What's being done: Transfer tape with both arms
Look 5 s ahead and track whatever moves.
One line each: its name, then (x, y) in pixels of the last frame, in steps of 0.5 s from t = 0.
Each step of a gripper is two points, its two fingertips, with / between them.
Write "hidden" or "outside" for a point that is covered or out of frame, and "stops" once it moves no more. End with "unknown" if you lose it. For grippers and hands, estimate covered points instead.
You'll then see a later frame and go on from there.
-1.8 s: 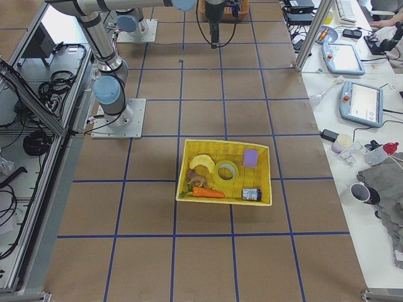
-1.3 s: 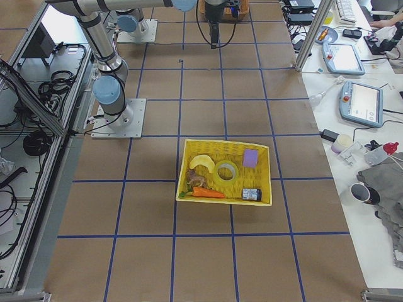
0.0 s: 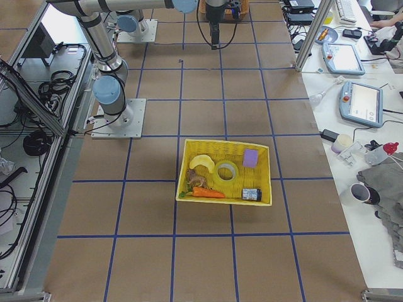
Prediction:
yellow tape roll: (225, 172) (225, 172) (225, 172) (225, 172) (225, 172) (225, 172) (226, 172) (227, 171) (228, 170) (228, 150) (229, 116)
robot's right gripper: (213, 37)/(214, 50) (213, 37)/(214, 50) (213, 38)/(214, 51) (219, 57)/(221, 71) (222, 105)/(228, 122) (223, 142)/(229, 159) (222, 155)/(228, 172) (222, 161)/(226, 172) (224, 163)/(225, 167) (227, 137)/(228, 141) (232, 87)/(233, 90)

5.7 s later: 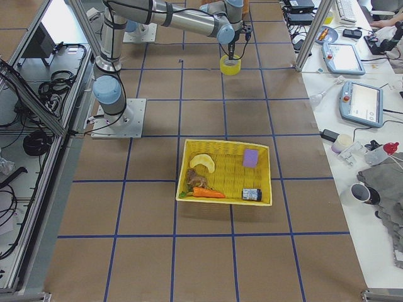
yellow tape roll: (230, 65) (230, 65) (229, 65) (229, 65) (229, 65) (229, 65) (229, 65) (229, 64) (231, 57) hidden hidden
robot's left gripper: outside outside outside outside outside/(216, 1) (219, 23)/(226, 29) (221, 47)/(229, 54) (220, 57)/(225, 62) (226, 51)/(228, 52) (227, 21)/(228, 23) outside
robot's right gripper: (230, 57)/(230, 60) (230, 57)/(230, 59) (229, 57)/(228, 60) (230, 45)/(230, 54) (230, 53)/(231, 65) (217, 53)/(218, 65) (216, 51)/(217, 63) (213, 49)/(214, 62) stops

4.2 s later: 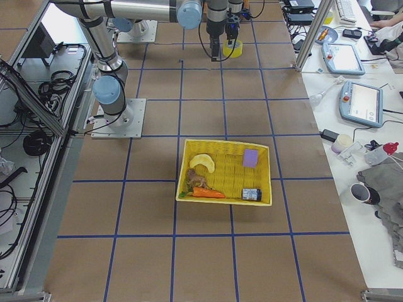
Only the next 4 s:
robot's left gripper: (229, 40)/(230, 42) (225, 9)/(225, 11) outside (224, 1)/(223, 2) outside/(220, 4) outside outside outside outside

